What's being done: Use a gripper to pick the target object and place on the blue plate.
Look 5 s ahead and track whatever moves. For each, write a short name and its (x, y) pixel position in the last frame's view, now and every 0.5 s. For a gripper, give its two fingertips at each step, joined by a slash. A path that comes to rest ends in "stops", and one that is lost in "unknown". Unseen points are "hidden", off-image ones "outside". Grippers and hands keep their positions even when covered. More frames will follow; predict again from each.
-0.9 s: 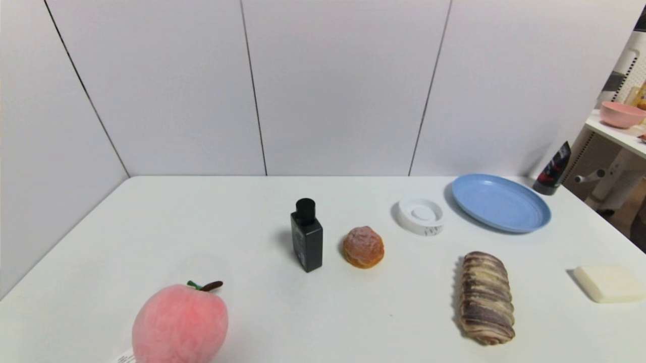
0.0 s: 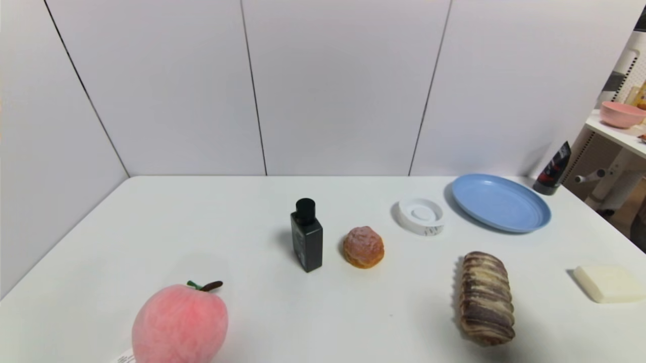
black rectangular bottle: (307, 237) (307, 237) (307, 237) (307, 237) (307, 237) (307, 237) (307, 237) (307, 237) (313, 227) (359, 153) (463, 121)
robot's right gripper: outside (491, 226)/(533, 175) (372, 250)/(413, 205) (306, 267)/(356, 232) (290, 250)/(340, 226) (283, 250)/(331, 228) (288, 251)/(324, 234) (298, 244)/(314, 236) (304, 239)/(319, 231) (337, 162)/(355, 158) (458, 122)/(477, 122)

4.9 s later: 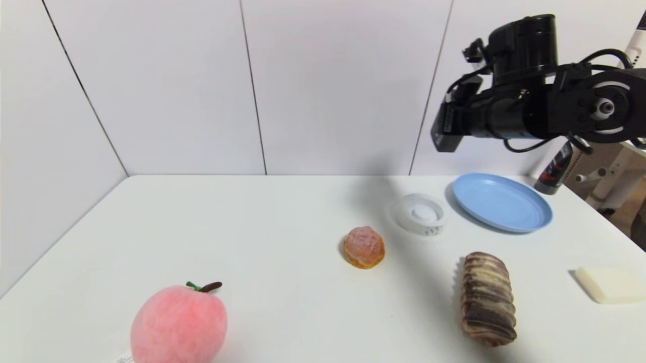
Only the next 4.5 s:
black rectangular bottle: (454, 117) (523, 146) (524, 172) (517, 185) stops
robot's right gripper: (442, 122)/(460, 121) (518, 148)/(537, 149) (516, 175)/(534, 177) (507, 178)/(540, 182) (517, 171)/(569, 176) (581, 191)/outside (645, 309)/outside outside outside outside

